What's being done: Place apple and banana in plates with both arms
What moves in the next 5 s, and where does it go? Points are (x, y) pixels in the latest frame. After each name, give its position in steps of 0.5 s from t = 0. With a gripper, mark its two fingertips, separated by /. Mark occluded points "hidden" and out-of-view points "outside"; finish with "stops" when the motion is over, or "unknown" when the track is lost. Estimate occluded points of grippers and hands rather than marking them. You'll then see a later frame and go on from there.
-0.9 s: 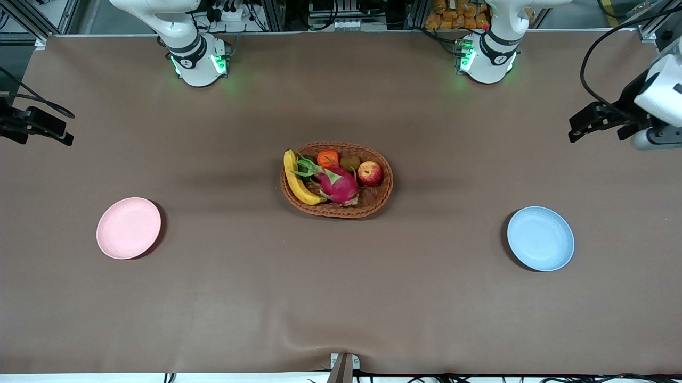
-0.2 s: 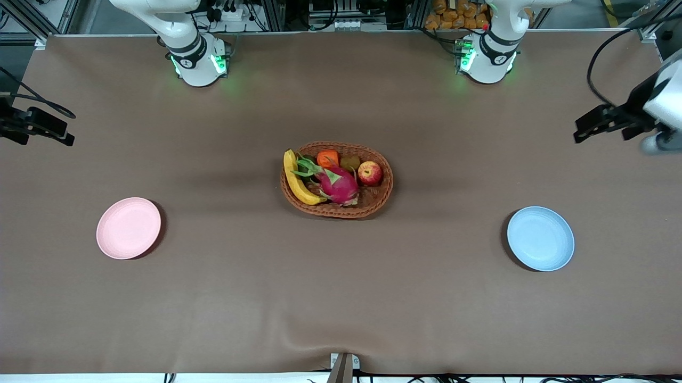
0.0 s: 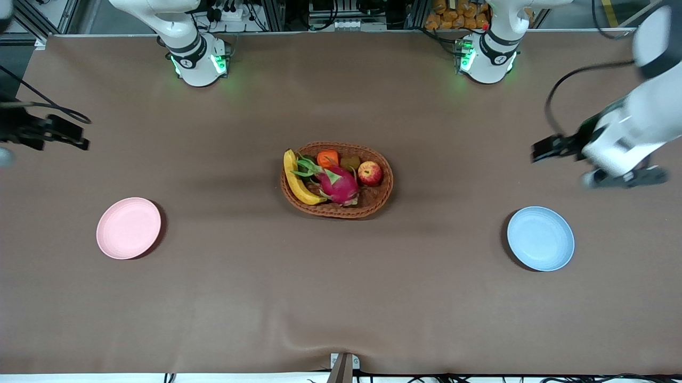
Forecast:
red apple: (370, 172) (370, 172) (370, 172) hidden hidden hidden hidden hidden (527, 230) (538, 235) (546, 239)
robot's left gripper: (538, 157)/(578, 155) (445, 179)/(475, 161) (394, 182)/(408, 155) (373, 186)/(380, 159) (367, 183)/(373, 157) (368, 185)/(373, 164) (406, 194)/(418, 171) (484, 212)/(502, 193) (519, 238)/(538, 222) (540, 247)/(559, 235) (538, 247)/(561, 234)
robot's right gripper: (44, 146)/(86, 146) (109, 161)/(148, 156) (156, 144)/(191, 135) (224, 151)/(254, 141) (260, 151)/(289, 144) (263, 160)/(292, 156) (264, 165)/(293, 162) (271, 163)/(299, 161) (278, 163)/(296, 162) (283, 162)/(295, 161) (283, 160)/(294, 160)

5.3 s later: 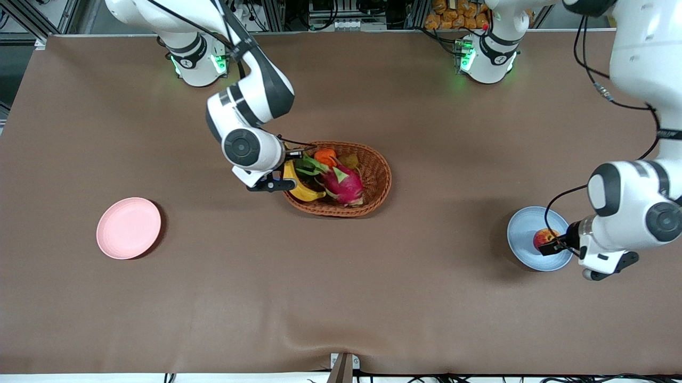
yellow banana: (298, 183) (247, 192) (196, 201) (126, 206) (102, 217) (107, 220) (115, 222) stops
robot's left gripper: (544, 248)/(570, 234) (568, 227)/(601, 214) (580, 197)/(621, 185) (604, 132)/(651, 124) (591, 120)/(637, 114) (582, 119)/(628, 114) (578, 120)/(625, 115) (578, 123)/(625, 118) stops
robot's right gripper: (279, 156)/(291, 155) (265, 161)/(277, 160) (187, 171)/(200, 174) (120, 174)/(132, 180) (93, 190)/(105, 195) (107, 198)/(119, 203) (105, 197)/(126, 204) (86, 202)/(117, 212) (51, 193)/(87, 200) (51, 156)/(88, 162) (52, 138)/(90, 147)

